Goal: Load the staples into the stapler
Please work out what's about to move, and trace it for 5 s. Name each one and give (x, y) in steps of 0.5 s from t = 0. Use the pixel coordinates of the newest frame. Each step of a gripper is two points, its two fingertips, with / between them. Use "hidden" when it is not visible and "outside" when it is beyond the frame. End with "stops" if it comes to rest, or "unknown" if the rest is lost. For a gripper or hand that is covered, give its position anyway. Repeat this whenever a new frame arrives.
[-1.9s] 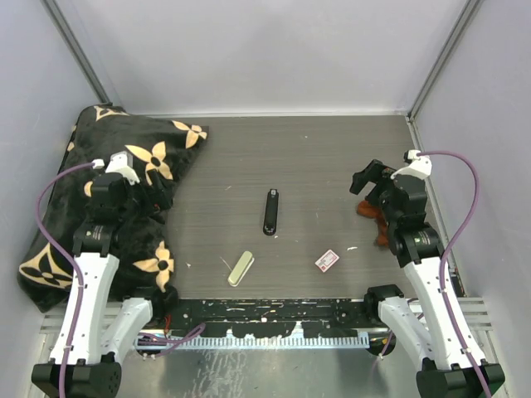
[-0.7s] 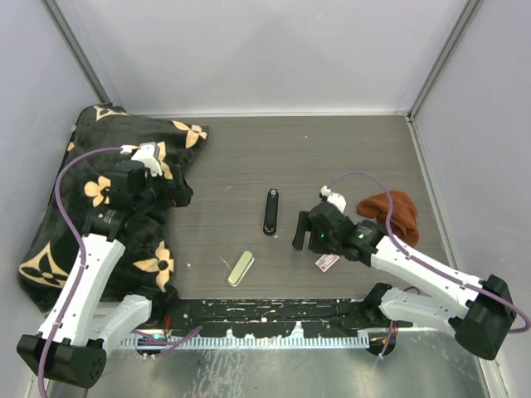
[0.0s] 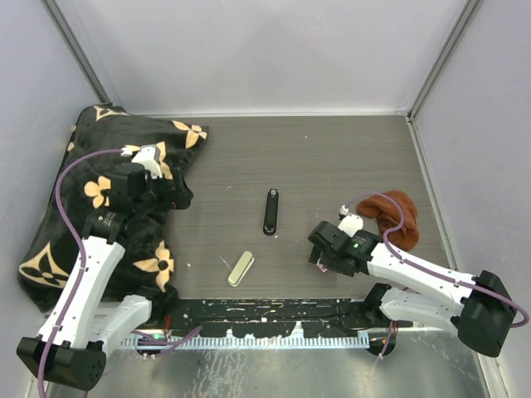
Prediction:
red and white staple box: (327, 260) (327, 260) (327, 260) hidden hidden hidden hidden hidden hidden (288, 250) (288, 250)
robot's left gripper: (162, 195)/(191, 193) (162, 196)/(192, 193) (162, 196)/(191, 193) (162, 196)/(191, 193) (162, 196)/(191, 194) (162, 196)/(191, 194) (162, 196)/(191, 194) (162, 196)/(192, 194) (177, 200)/(205, 199) (254, 237)/(270, 240) (268, 249)/(279, 251)
robot's right gripper: (315, 259)/(339, 267) (313, 257)/(335, 265) (317, 261)/(336, 268) (319, 262)/(333, 265) (294, 266)/(308, 264) (286, 267)/(310, 268) (283, 273)/(301, 273) (269, 265)/(286, 264) (266, 246)/(278, 245) (304, 240)/(311, 242) (298, 247)/(304, 249)

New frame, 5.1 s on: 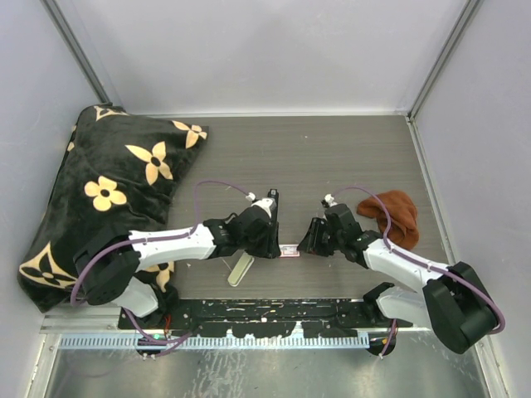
red and white staple box: (288, 250) (288, 250) (288, 251) (290, 252) hidden hidden (294, 256) (293, 258) stops
robot's left gripper: (268, 250)/(279, 252) (274, 240)/(288, 248) (280, 238)/(293, 248) (285, 245)/(295, 255) (287, 256)/(297, 268) (286, 255)/(295, 267) (287, 257)/(293, 266) (287, 259)/(293, 269) stops

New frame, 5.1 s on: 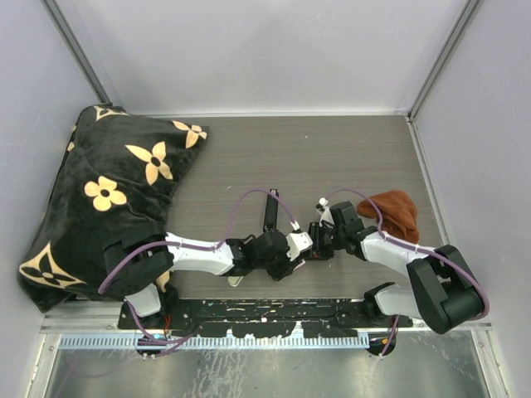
robot's left gripper: (286, 261)/(292, 271) (286, 261)/(293, 274) (275, 240)/(292, 250) (271, 261)/(283, 261) (272, 261)/(282, 261) (275, 257)/(283, 257) (276, 256)/(282, 256) (279, 255)/(282, 255) stops

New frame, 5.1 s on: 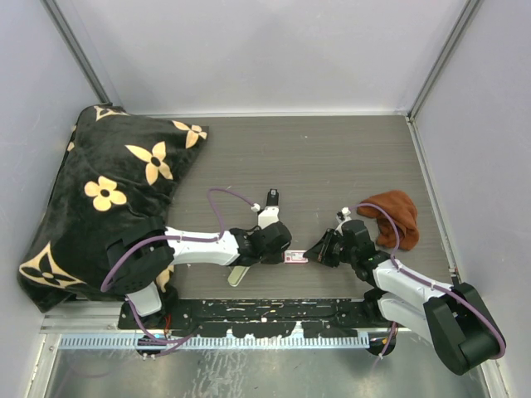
robot's left gripper: (279, 254)/(280, 254) (272, 254)/(279, 254) (276, 253)/(285, 253) (279, 253)/(286, 254) (279, 254)/(286, 255) (282, 254)/(288, 254) (285, 254)/(289, 254) (287, 254)/(288, 254) (285, 252)/(287, 252) (276, 253)/(281, 253) (271, 245)/(286, 246)

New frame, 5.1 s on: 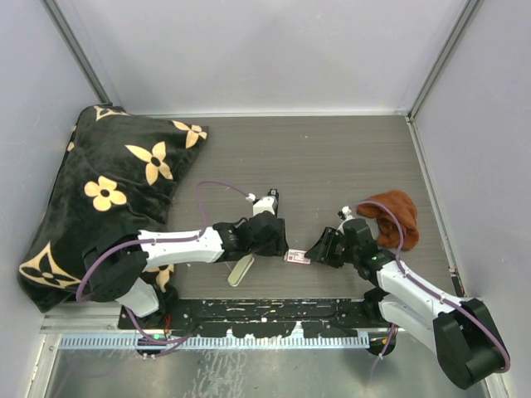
robot's left gripper: (272, 246)/(287, 246) (275, 252)/(287, 253) (277, 251)/(289, 252) (280, 252)/(285, 252) (281, 251)/(283, 251) (280, 251)/(280, 251) (279, 251)/(280, 251) (279, 250)/(280, 250) (278, 249)/(279, 249) (272, 247)/(273, 247) (273, 248)/(286, 249)

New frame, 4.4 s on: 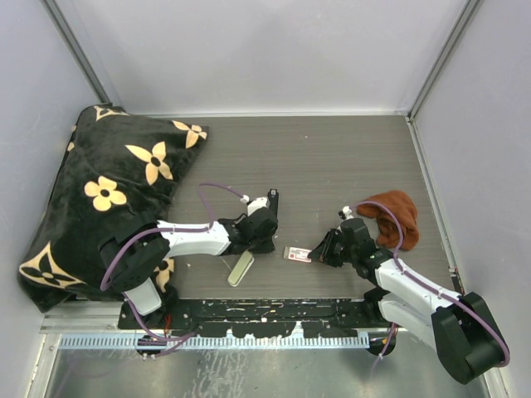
robot's left gripper: (272, 247)/(273, 247) (272, 248)/(285, 248) (283, 250)/(287, 250) (284, 250)/(284, 250) (282, 250)/(283, 250) (280, 249)/(282, 249) (275, 248)/(283, 248) (281, 249)/(290, 248) (285, 251)/(288, 251) stops

